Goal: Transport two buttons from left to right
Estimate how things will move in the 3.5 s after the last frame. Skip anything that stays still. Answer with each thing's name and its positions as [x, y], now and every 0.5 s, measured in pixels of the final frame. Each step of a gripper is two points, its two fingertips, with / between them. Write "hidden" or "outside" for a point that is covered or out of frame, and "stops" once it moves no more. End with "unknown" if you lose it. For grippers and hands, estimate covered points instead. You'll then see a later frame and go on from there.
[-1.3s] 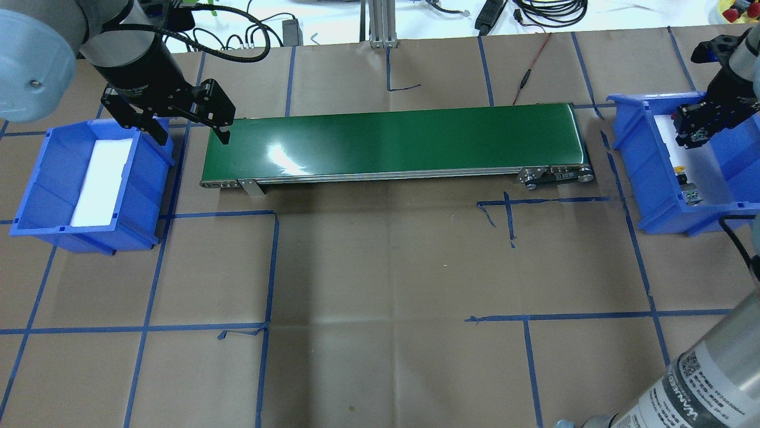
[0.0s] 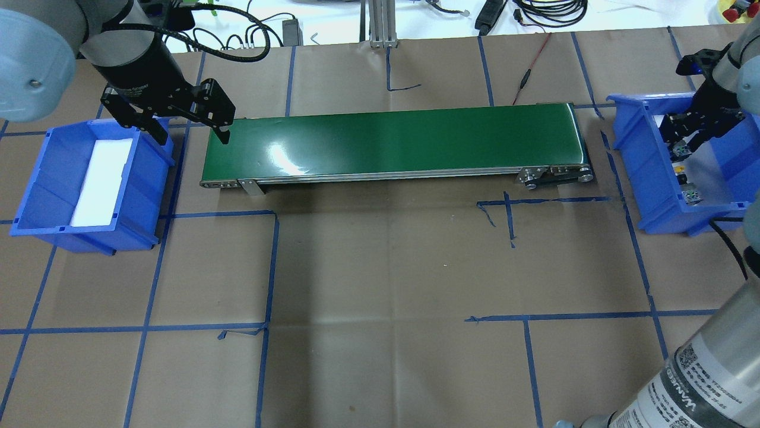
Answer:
robot's right gripper: [663, 151]/[689, 149] [671, 126]/[716, 122] [681, 81]/[735, 70] [604, 70]/[658, 53] [538, 103]/[599, 100] [522, 130]/[584, 128] [523, 140]/[585, 138] [523, 142]/[585, 140]

